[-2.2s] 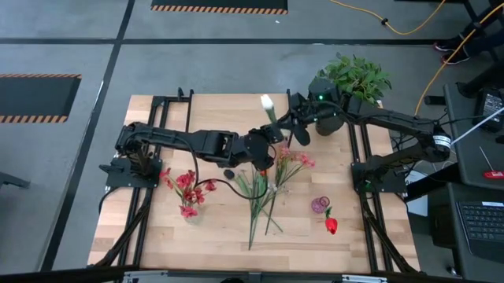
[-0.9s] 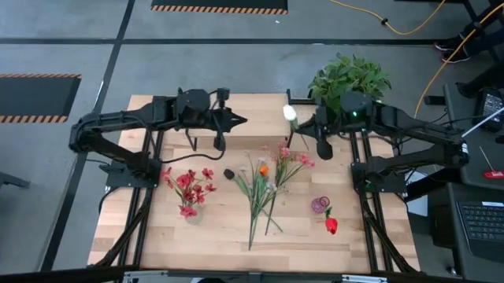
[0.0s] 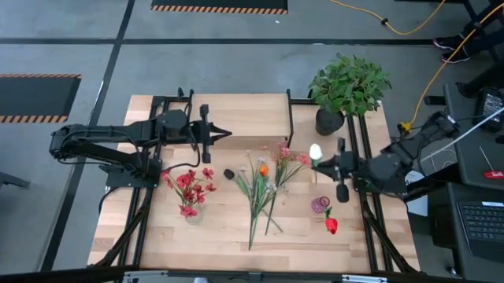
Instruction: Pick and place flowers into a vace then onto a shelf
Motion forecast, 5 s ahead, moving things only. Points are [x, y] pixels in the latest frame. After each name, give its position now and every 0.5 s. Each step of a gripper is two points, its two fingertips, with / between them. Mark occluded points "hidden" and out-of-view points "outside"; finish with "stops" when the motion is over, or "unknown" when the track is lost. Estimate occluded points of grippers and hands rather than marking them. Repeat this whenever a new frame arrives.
white tulip: [316, 161] [328, 171] [333, 175] [337, 179] [339, 182] [337, 185] [335, 190] [332, 196] [329, 201] stops
robot's right gripper: [312, 168]/[312, 168] [325, 177]/[325, 177] [330, 183]/[330, 182] [334, 187]/[334, 186] [333, 184]/[333, 184] [331, 188]/[331, 188] [328, 194]/[329, 194] [326, 198]/[326, 198] [324, 203]/[325, 200] [323, 206]/[325, 198] [326, 206]/[327, 197]

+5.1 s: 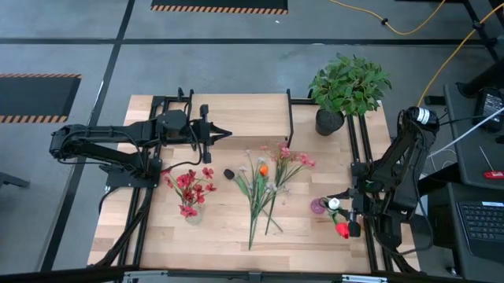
robot's left gripper: [232, 133]/[232, 134] [232, 133]/[232, 134] [232, 133]/[232, 134] [232, 133]/[232, 134] [231, 135]/[231, 136] [231, 136]/[231, 136] [231, 136]/[231, 136] [230, 137]/[230, 137] [228, 141]/[228, 141] [238, 153]/[238, 153] [246, 161]/[246, 161]
robot's right gripper: [327, 207]/[328, 198] [331, 205]/[331, 196] [333, 209]/[333, 199] [337, 200]/[336, 191] [337, 189]/[337, 187] [335, 182]/[335, 182] [335, 176]/[335, 175] [334, 174]/[334, 173] [332, 166]/[332, 166] stops

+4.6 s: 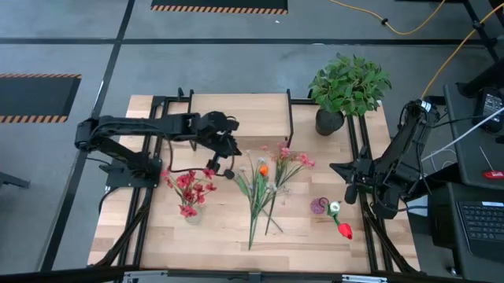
black tulip: [251, 197] [251, 197] [251, 197] [251, 197] [251, 197] [251, 197] [251, 197] [250, 198] [247, 199] [246, 197] [250, 187]
robot's left gripper: [241, 154]/[241, 154] [246, 162]/[246, 162] [247, 171]/[245, 175] [247, 184]/[242, 189] [246, 182]/[242, 186] [245, 184]/[241, 188] [244, 185]/[240, 188] [243, 185]/[240, 189] [239, 187]/[235, 191] [238, 186]/[238, 186] [236, 181]/[236, 181]

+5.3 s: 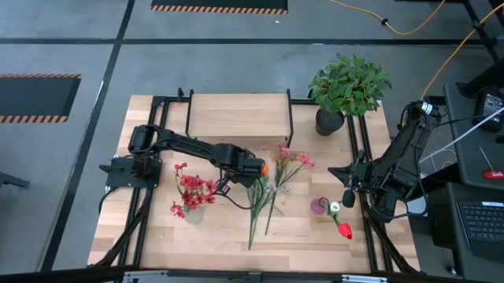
black tulip: [253, 182] [257, 176] [269, 165] [279, 160] [289, 157] [298, 155] [301, 155] [303, 155] [303, 155] [302, 153] [303, 145]
robot's left gripper: [238, 175]/[238, 175] [246, 165]/[246, 165] [259, 152]/[259, 152] [274, 138]/[274, 138] [288, 138]/[288, 138] [296, 141]/[296, 141] [300, 142]/[300, 141] [301, 139]/[301, 139] [301, 140]/[301, 140] [304, 144]/[302, 144] [297, 128]/[294, 130]
robot's right gripper: [328, 170]/[329, 169] [328, 170]/[328, 170] [327, 166]/[327, 165] [326, 159]/[326, 159] [322, 149]/[322, 148] [315, 153]/[316, 149] [304, 157]/[307, 150] [299, 162]/[301, 154] [300, 159]/[301, 156] [301, 155]/[301, 155] [302, 144]/[302, 144]

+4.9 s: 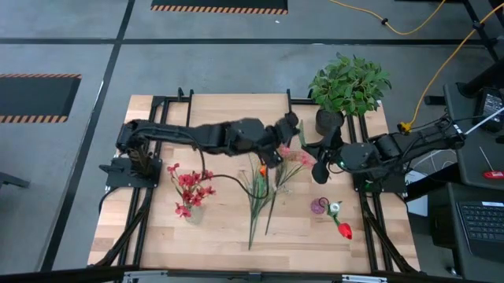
black tulip: [303, 147] [300, 136] [287, 127] [272, 119] [271, 118] [272, 119] [277, 122] [298, 133] [317, 149] [326, 160] [333, 166]
robot's left gripper: [299, 132]/[296, 133] [277, 101]/[276, 105] [263, 95]/[263, 95] [254, 102]/[254, 102] [243, 103]/[243, 103] [249, 124]/[248, 125] [249, 130]/[248, 131] [248, 128]/[248, 128] stops
robot's right gripper: [302, 147]/[302, 147] [300, 137]/[300, 137] [286, 127]/[286, 127] [268, 114]/[268, 114] [267, 117]/[267, 117] [262, 126]/[262, 126] [270, 123]/[270, 123] [295, 137]/[295, 137] [314, 157]/[314, 157] [323, 163]/[323, 163] [329, 170]/[329, 170]

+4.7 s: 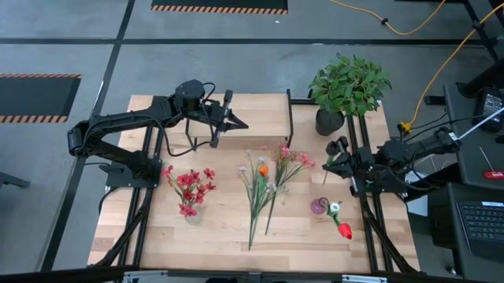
black tulip: [329, 163] [336, 169] [335, 179] [335, 187] [335, 189] [334, 192] [333, 193] [335, 188] stops
robot's right gripper: [324, 168]/[324, 168] [331, 174]/[331, 174] [330, 185]/[330, 185] [331, 191]/[331, 191] [333, 193]/[333, 193] [331, 195]/[331, 195] [329, 195]/[329, 195] [331, 190]/[331, 190] [328, 192]/[328, 192] stops

